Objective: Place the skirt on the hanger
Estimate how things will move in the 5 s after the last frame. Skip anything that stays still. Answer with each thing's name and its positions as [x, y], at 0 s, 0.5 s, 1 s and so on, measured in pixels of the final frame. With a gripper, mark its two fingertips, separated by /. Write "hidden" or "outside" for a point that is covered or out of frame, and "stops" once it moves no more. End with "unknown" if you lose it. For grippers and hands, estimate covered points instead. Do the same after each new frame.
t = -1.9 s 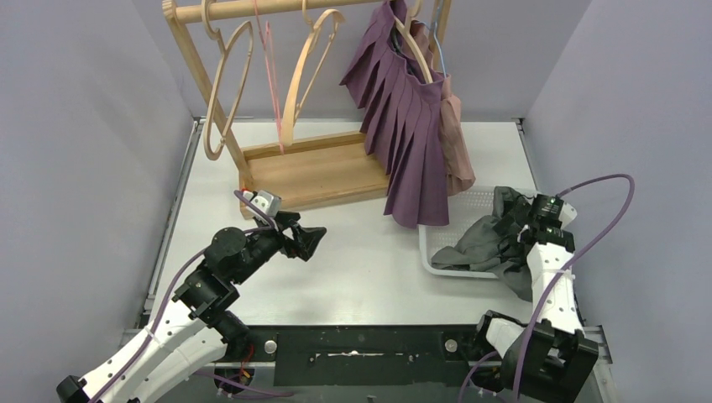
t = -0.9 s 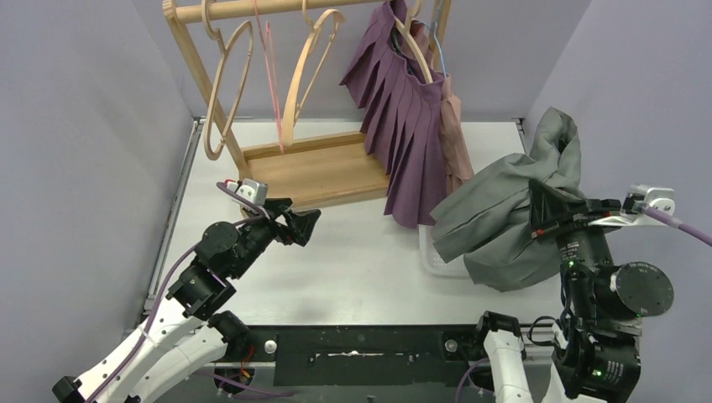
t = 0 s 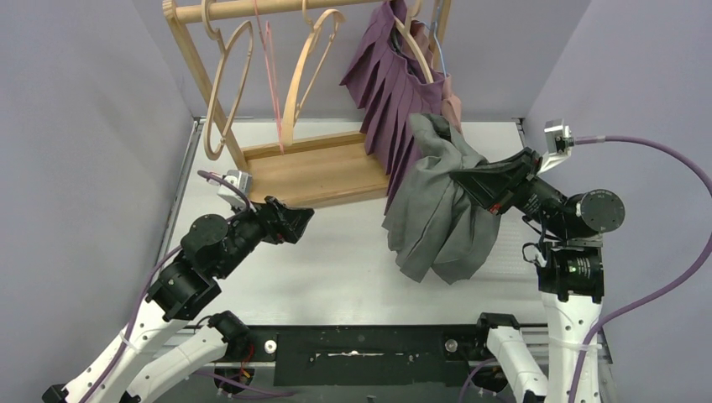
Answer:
gray pleated skirt: [442, 204] [386, 245] [354, 269] [353, 272] [354, 271] [336, 242] [319, 246] [315, 257] stops
robot's left gripper: [287, 204]/[311, 208] [276, 205]/[306, 202] [278, 242]/[304, 231] [289, 230]/[310, 217] [307, 247]/[321, 243] [287, 217]/[287, 217] [275, 230]/[280, 229] [260, 235]/[270, 231] [225, 210]/[237, 205] [202, 128]/[226, 121] [200, 113]/[223, 109]
robot's right gripper: [453, 169]/[453, 169] [361, 188]/[362, 187] [346, 268]/[363, 256] [347, 219]/[375, 212] [362, 230]/[375, 227] [390, 198]/[391, 198] [390, 212]/[390, 212] [382, 230]/[399, 233] [363, 220]/[384, 217] [357, 222]/[378, 217] [354, 224]/[376, 219]

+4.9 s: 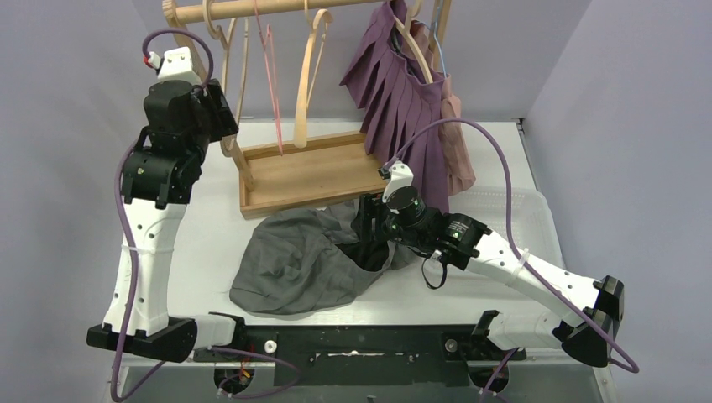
wooden hanger with wide hook: [229, 73] [225, 75] [224, 87] [227, 132] [257, 188] [295, 234] [312, 249] [372, 243] [405, 243] [421, 245] [404, 247]
robot's left gripper: [203, 116]/[226, 111] [218, 107]/[218, 107] [214, 100]/[215, 100] [207, 168]/[208, 168] [221, 227]/[222, 227] [252, 260]/[252, 261] [261, 269]/[261, 270] [260, 231]/[272, 244] [288, 234]/[300, 232] [305, 256]/[326, 252] [304, 261]/[304, 261]
robot's right gripper: [354, 224]/[376, 219] [355, 222]/[377, 217] [357, 218]/[379, 213] [354, 213]/[377, 202] [343, 214]/[359, 190] [317, 205]/[336, 174] [302, 229]/[302, 219] [337, 231]/[338, 229] [372, 220]/[373, 219] [401, 215]/[402, 215] [380, 227]/[381, 226]

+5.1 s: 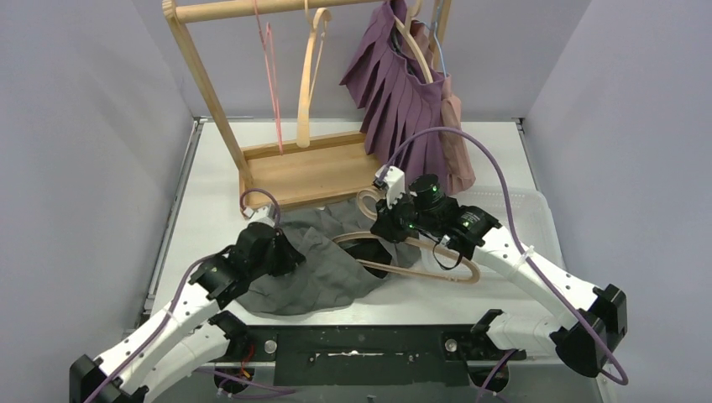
gray pleated skirt: [319, 259] [319, 258] [319, 256] [319, 255] [320, 249] [312, 261] [312, 268] [312, 267] [314, 265] [308, 264] [306, 271]
wooden hanger with wide hook: [398, 247] [393, 250] [388, 253] [388, 258] [394, 246] [405, 251] [382, 253] [374, 251] [375, 243] [374, 237] [355, 233]
robot's left gripper: [302, 257]/[302, 257] [294, 245]/[294, 245] [302, 241]/[312, 244] [306, 242]/[306, 242] [307, 233]/[307, 233] [310, 229]/[310, 229] [325, 239]/[325, 239] [317, 216]/[326, 237] [334, 216]/[338, 228] [332, 208]/[337, 230] [338, 237]/[338, 238]
robot's right gripper: [374, 229]/[374, 228] [373, 237]/[374, 235] [365, 240]/[365, 239] [367, 247]/[367, 246] [375, 232]/[375, 231] [386, 238]/[386, 236] [362, 235]/[363, 233] [354, 231]/[355, 230] [355, 223]/[355, 222] [353, 225]/[353, 223] [351, 229]/[351, 224]

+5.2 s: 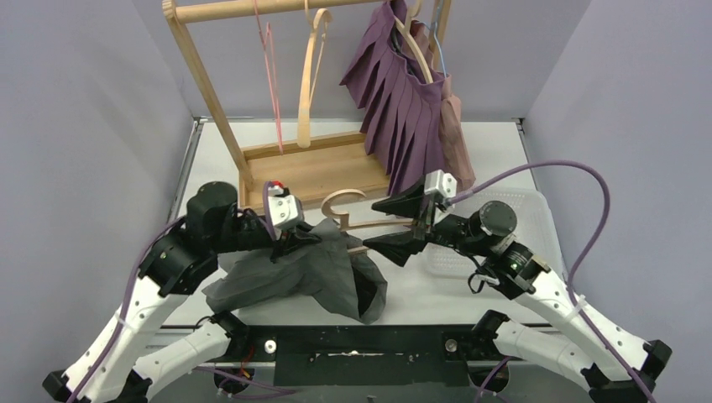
gray pleated skirt: [305, 274] [290, 263] [281, 257] [286, 264] [293, 262] [302, 252] [312, 240] [315, 233] [315, 229] [308, 238] [311, 239]
wooden hanger with wide hook: [346, 232] [333, 212] [323, 205] [324, 225] [323, 226] [326, 216] [329, 203] [329, 201] [325, 201] [318, 204] [319, 210]
robot's left gripper: [320, 234]/[320, 235] [292, 214]/[292, 215] [287, 212]/[288, 213] [286, 243]/[287, 244] [286, 240]/[286, 241] [285, 233]/[286, 234] [290, 223]/[291, 224] [289, 215]/[290, 216] [293, 231]/[294, 232] [278, 220]/[279, 221] [282, 226]/[283, 227]
robot's right gripper: [365, 238]/[372, 207] [373, 234]/[390, 222] [370, 246]/[373, 246] [400, 206]/[400, 206] [411, 201]/[411, 201] [410, 185]/[410, 185] [412, 161]/[412, 161] [371, 172]/[371, 172] [375, 192]/[375, 192] [369, 192]/[369, 192] [350, 216]/[358, 199]

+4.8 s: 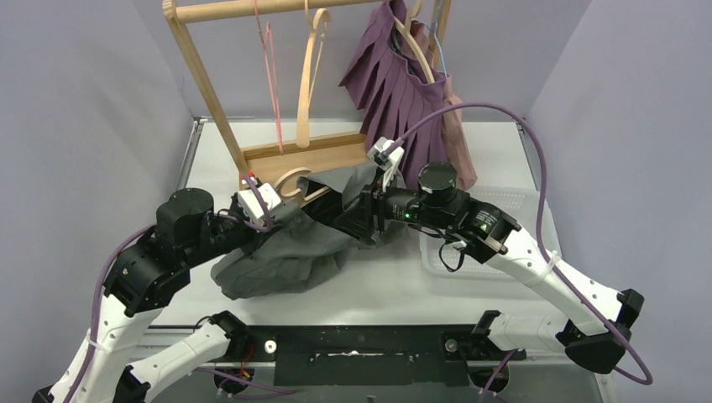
gray pleated skirt: [307, 235] [317, 247] [318, 269] [318, 268] [327, 271] [338, 274] [346, 271] [341, 280] [346, 285] [323, 270] [294, 247]
wooden hanger with wide hook: [317, 203] [322, 223] [327, 240] [327, 241] [334, 243] [341, 245] [337, 244] [339, 255] [337, 260] [318, 237] [281, 212]
robot's left gripper: [281, 220]/[282, 221] [289, 236]/[289, 238] [290, 248]/[290, 249] [291, 249]/[291, 250] [285, 249]/[285, 251] [247, 238]/[259, 258] [275, 231]/[287, 253] [291, 252]/[296, 267] [300, 269]/[300, 270] [278, 253]/[279, 254] [244, 233]/[245, 234]
robot's right gripper: [337, 218]/[345, 207] [342, 218]/[345, 200] [352, 237]/[351, 229] [338, 240]/[337, 224] [334, 246]/[334, 244] [362, 245]/[362, 243] [354, 244]/[354, 242] [355, 254]/[354, 252] [354, 255]/[354, 253] [359, 250]/[362, 211] [357, 235]/[365, 197]

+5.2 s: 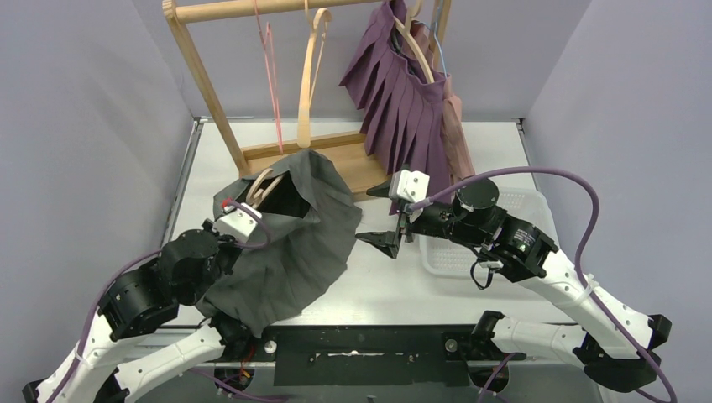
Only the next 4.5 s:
gray pleated skirt: [285, 239] [250, 195] [240, 146] [244, 129] [232, 111] [252, 107] [244, 112] stops
wooden hanger with wide hook: [269, 204] [240, 152] [227, 97] [220, 76] [212, 61] [222, 62] [219, 65] stops
slim wooden hanger: [310, 69] [312, 70] [316, 71] [320, 69] [325, 67] [329, 66] [323, 68] [323, 70] [319, 72] [315, 72]
robot's left gripper: [237, 231]/[238, 232] [221, 196]/[222, 196] [219, 143]/[221, 143] [210, 113]/[211, 112] [210, 89]/[212, 89] [225, 84]/[226, 84] [218, 89]/[223, 88] [175, 114]/[205, 107] [167, 224]/[196, 215] [164, 260]/[193, 250]
robot's right gripper: [356, 232]/[365, 194] [351, 231]/[362, 194] [356, 234]/[367, 196] [361, 238]/[372, 199] [369, 245]/[380, 205] [379, 252]/[390, 211] [377, 251]/[389, 211] [395, 214]/[428, 202] [468, 199]/[506, 209] [499, 197]/[536, 208]

